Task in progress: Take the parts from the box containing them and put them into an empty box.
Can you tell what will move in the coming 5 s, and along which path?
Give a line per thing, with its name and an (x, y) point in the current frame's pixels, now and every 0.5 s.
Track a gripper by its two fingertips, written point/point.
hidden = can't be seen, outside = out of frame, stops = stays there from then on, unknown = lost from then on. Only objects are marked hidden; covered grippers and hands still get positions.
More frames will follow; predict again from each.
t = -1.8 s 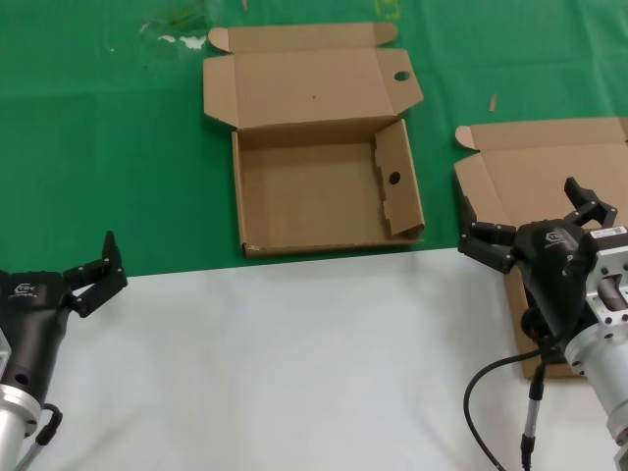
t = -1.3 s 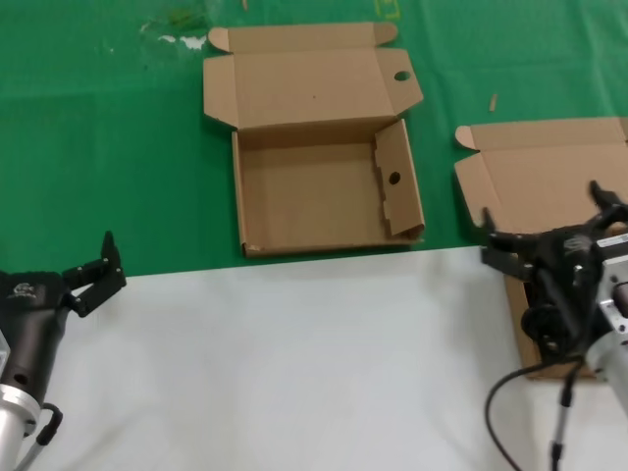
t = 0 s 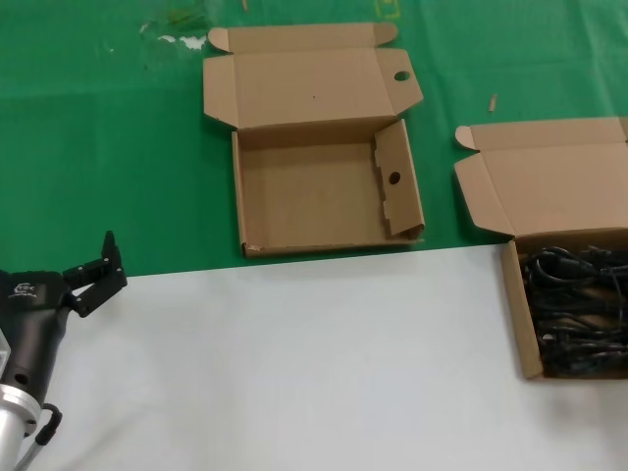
bundled black power cord: (597, 355) (599, 358) (601, 361) (601, 359) (603, 348) (602, 333) (602, 317) (584, 284) (475, 240) (353, 191) (321, 166)
robot's right gripper: outside outside outside (622, 378)/outside (612, 372)/outside (613, 359)/outside (611, 337)/(620, 314) (601, 308)/(608, 294) (490, 253)/(497, 238) (335, 194)/(340, 179) (326, 171)/(329, 157)

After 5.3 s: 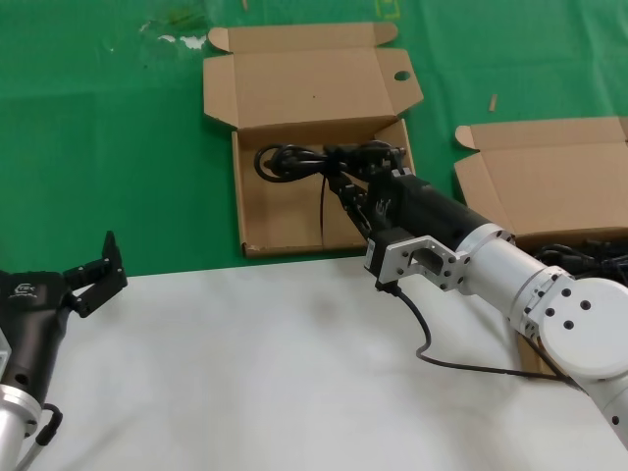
bundled black power cord: (326, 162) (311, 177) (299, 189) stops
robot's right gripper: (327, 170)/(329, 156) (326, 178)/(331, 149) (333, 193)/(351, 134) (351, 203)/(399, 127) (375, 206)/(451, 134) (409, 204)/(500, 151) (451, 205)/(551, 176) (471, 207)/(572, 189) stops

